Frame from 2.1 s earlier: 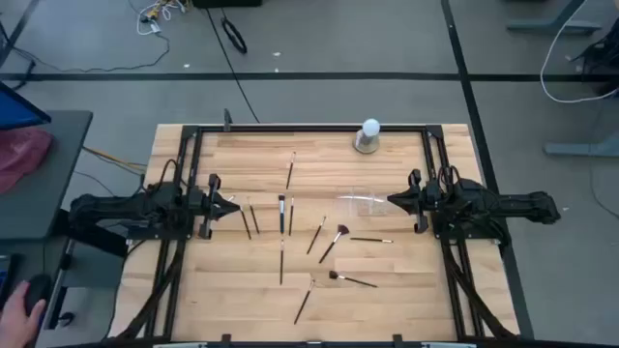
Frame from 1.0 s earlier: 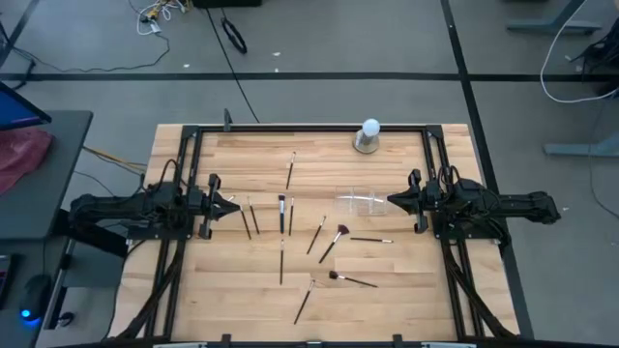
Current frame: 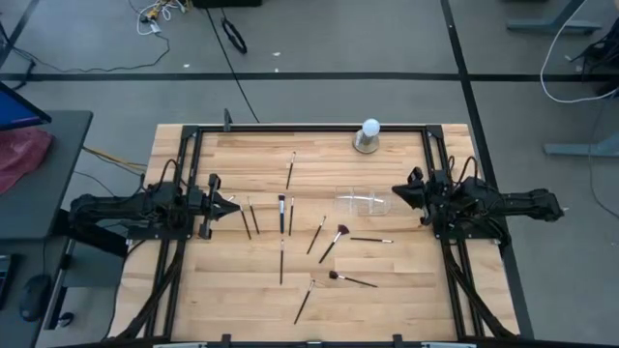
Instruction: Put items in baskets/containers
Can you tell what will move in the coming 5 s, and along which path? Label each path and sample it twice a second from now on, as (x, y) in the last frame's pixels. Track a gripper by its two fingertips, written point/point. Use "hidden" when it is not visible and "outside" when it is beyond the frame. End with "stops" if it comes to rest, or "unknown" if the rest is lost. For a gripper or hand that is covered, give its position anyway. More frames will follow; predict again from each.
fan makeup brush: (335, 243) (335, 243) (335, 243) (335, 243) (335, 243) (335, 243) (333, 243) (331, 243) (331, 242) (330, 241) (312, 256)
thin makeup brush: (316, 235) (316, 235) (316, 235) (316, 235) (316, 235) (316, 235) (317, 235) (314, 238) (307, 242) stops
robot's left gripper: (240, 207)/(240, 209) (240, 207)/(240, 208) (240, 207)/(240, 208) (240, 207)/(240, 209) (241, 208)/(241, 209) (241, 208)/(241, 210) (241, 208)/(241, 210) (241, 208)/(241, 210) (241, 208)/(241, 210) (243, 214)/(243, 216) (268, 227)/(266, 235)
robot's right gripper: (391, 192)/(391, 191) (368, 223)/(368, 222) (342, 252)/(343, 248) (332, 253)/(341, 245) (330, 241)/(340, 236) (327, 244)/(336, 237) (325, 248)/(330, 239) (330, 244)/(334, 237) (334, 239)/(335, 238) (326, 241)/(326, 241) (311, 257)/(311, 256)

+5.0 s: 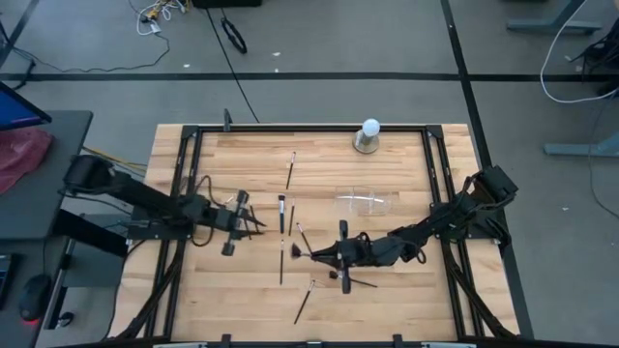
fan makeup brush: (312, 256) (312, 262) (321, 273) (331, 286) (341, 299) (343, 302) (343, 302) (343, 302) (346, 300) (348, 297) (359, 286)
robot's left gripper: (268, 227)/(266, 235) (309, 248)/(303, 263) (309, 266)/(307, 269) (309, 266)/(309, 266) (317, 251)/(317, 251) (314, 255)/(313, 255) (326, 281)/(320, 291) (341, 293)/(336, 302) (337, 291)/(336, 292) (339, 289)/(339, 291) (353, 285)/(353, 286)
robot's right gripper: (311, 257)/(311, 256) (312, 263)/(311, 262) (312, 264)/(312, 263) (318, 266)/(318, 258) (331, 257)/(333, 246) (335, 271)/(335, 264) (355, 294)/(355, 287) (373, 315)/(372, 311) (386, 329)/(385, 326) (392, 334)/(391, 330) (380, 324)/(380, 317)

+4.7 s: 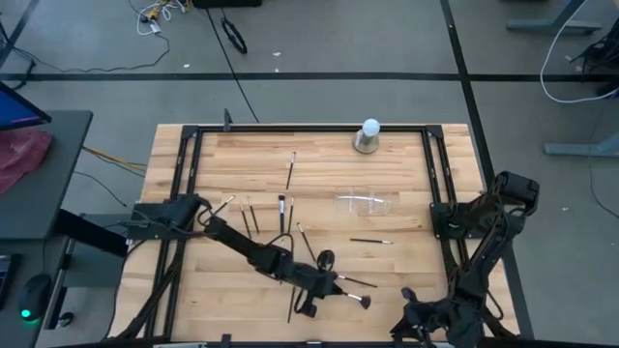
fan makeup brush: (349, 295) (366, 280) (364, 280) (372, 257) (383, 227) (386, 208) (381, 203) (375, 198) (371, 195) stops
robot's left gripper: (342, 291)/(342, 293) (355, 280)/(355, 281) (353, 278)/(353, 280) (353, 277)/(353, 280) (346, 269)/(348, 287) (340, 278)/(342, 295) (340, 280)/(342, 296) (340, 280)/(342, 296) (341, 282)/(342, 298) (332, 274)/(335, 290) (284, 252)/(293, 264)
robot's right gripper: (393, 337)/(392, 334) (365, 305)/(367, 293) (361, 288)/(365, 273) (360, 279)/(361, 276) (389, 236)/(390, 235) (380, 197)/(380, 197) (365, 191)/(366, 191) (363, 193)/(364, 191) (366, 188)/(374, 182) (364, 197)/(368, 189) (355, 284)/(355, 279)

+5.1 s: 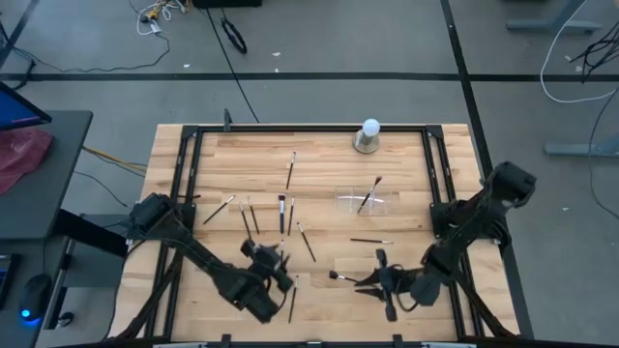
thick flat makeup brush: (281, 214) (281, 214) (280, 214) (278, 217) (290, 229) (320, 248) (327, 251) (326, 259) (324, 263) stops
robot's left gripper: (280, 243)/(291, 253) (272, 212)/(286, 219) (273, 213)/(284, 217) (270, 217)/(273, 218) (285, 231)/(287, 233) (317, 251)/(319, 255) (320, 252)/(322, 256) (322, 253)/(325, 262) (322, 257)/(324, 261) (328, 259)/(333, 271) (324, 263)/(329, 271)
robot's right gripper: (355, 291)/(354, 286) (353, 296)/(353, 293) (353, 298)/(353, 294) (353, 298)/(353, 294) (350, 293)/(350, 289) (329, 261)/(334, 247) (329, 250)/(332, 243) (330, 247)/(330, 247) (336, 259)/(337, 256) (357, 283)/(357, 276) (358, 285)/(358, 279)

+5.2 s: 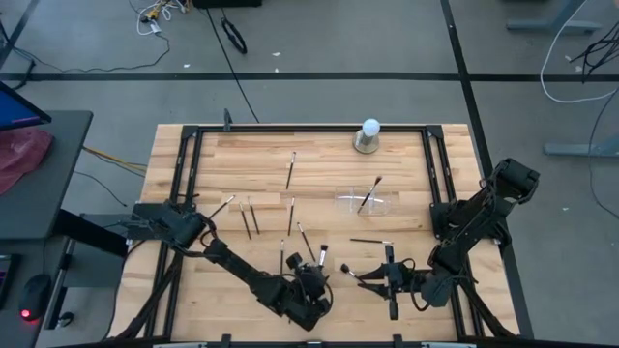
thick flat makeup brush: (320, 265) (323, 269) (319, 268) (341, 276) (342, 280) (350, 236) (355, 192) (343, 195) stops
thin makeup brush: (306, 242) (308, 235) (314, 233) stops
robot's left gripper: (323, 265)/(329, 274) (319, 266)/(323, 272) (320, 265)/(322, 268) (340, 275)/(342, 278) (342, 277)/(344, 281) (311, 251)/(320, 265) (282, 233)/(291, 242) (299, 223)/(303, 228) (303, 232)/(305, 236) (283, 249)/(285, 253) (275, 234)/(276, 236)
robot's right gripper: (358, 285)/(358, 279) (359, 285)/(359, 279) (358, 283)/(358, 277) (340, 287)/(342, 270) (345, 282)/(345, 275) (354, 238)/(355, 236) (351, 187)/(351, 186) (340, 192)/(341, 191) (340, 188)/(347, 179) (341, 213)/(344, 200) (340, 275)/(339, 265)

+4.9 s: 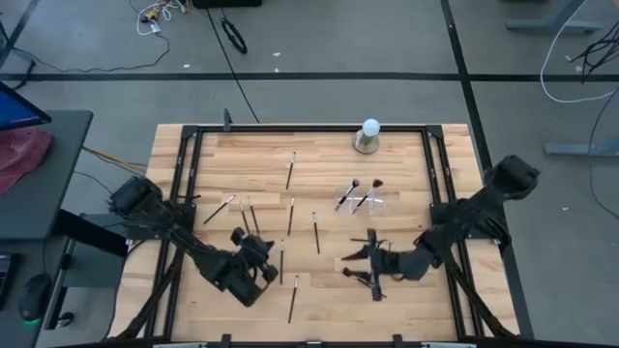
thin makeup brush: (290, 171) (290, 171) (290, 171) (291, 171) (291, 174) (291, 187) (285, 209) (301, 227) (311, 239) stops
robot's left gripper: (275, 241)/(275, 242) (280, 189)/(290, 196) (287, 167)/(298, 172) (288, 175)/(291, 177) (289, 185)/(290, 185) (291, 195)/(292, 195) (281, 206)/(281, 207) (303, 226)/(303, 227) (309, 241)/(310, 242) stops
robot's right gripper: (342, 272)/(341, 260) (332, 268)/(333, 258) (332, 269)/(333, 259) (332, 269)/(333, 259) (335, 276)/(335, 266) (337, 278)/(337, 269) (335, 274)/(335, 264) (327, 255)/(330, 245) (321, 245)/(325, 232) (321, 238)/(322, 234) (321, 239)/(321, 238)

